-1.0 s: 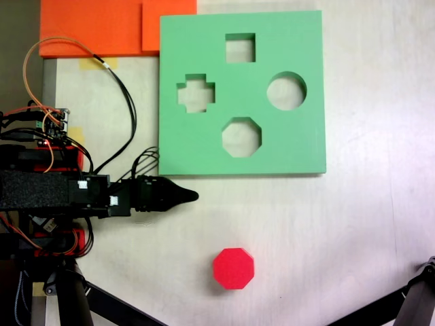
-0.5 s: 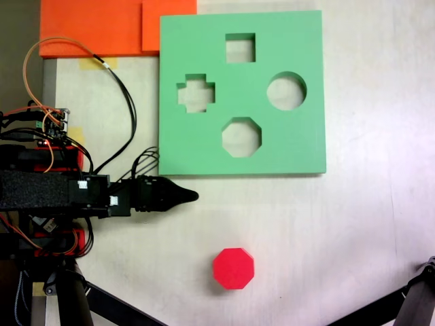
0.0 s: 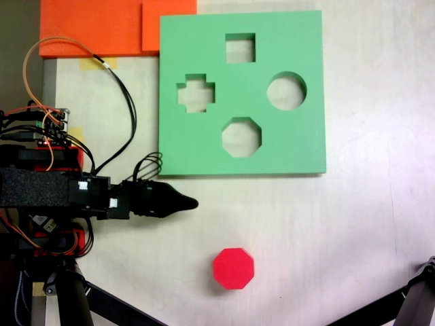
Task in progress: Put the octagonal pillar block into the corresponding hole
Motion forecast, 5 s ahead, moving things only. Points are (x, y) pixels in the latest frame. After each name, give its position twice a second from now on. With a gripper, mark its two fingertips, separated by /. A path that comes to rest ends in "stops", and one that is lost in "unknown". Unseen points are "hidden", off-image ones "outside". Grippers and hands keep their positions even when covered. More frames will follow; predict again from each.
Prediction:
red octagonal block: (233, 268) (233, 268) (233, 268) (233, 268) (233, 268) (233, 268) (233, 268) (227, 264) (234, 227) (253, 161) (247, 127)
black robot gripper: (197, 202)/(198, 204) (178, 219)/(176, 254) (171, 220)/(160, 260) (188, 222)/(174, 273) (223, 237)/(208, 301) (236, 243)/(226, 301) (241, 246)/(233, 290) (237, 243)/(226, 286) (241, 203)/(228, 251) (254, 136)/(241, 186) (250, 104)/(239, 150)

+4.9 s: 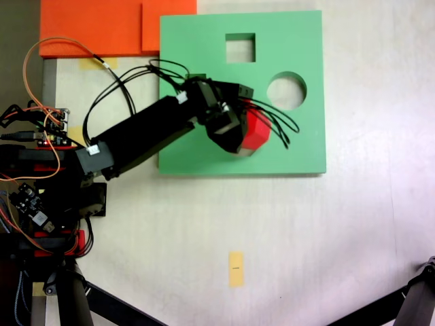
red octagonal block: (247, 127) (247, 129) (243, 127) (240, 128) (240, 132) stops
black robot gripper: (250, 104)/(239, 149) (251, 106)/(241, 151) (245, 105)/(240, 149) (241, 105)/(238, 149) (239, 109)/(236, 152) (236, 109)/(234, 157) (231, 106)/(233, 164) (225, 113)/(231, 172) (213, 158)/(230, 181) (204, 185)/(212, 191) (199, 193)/(201, 193)

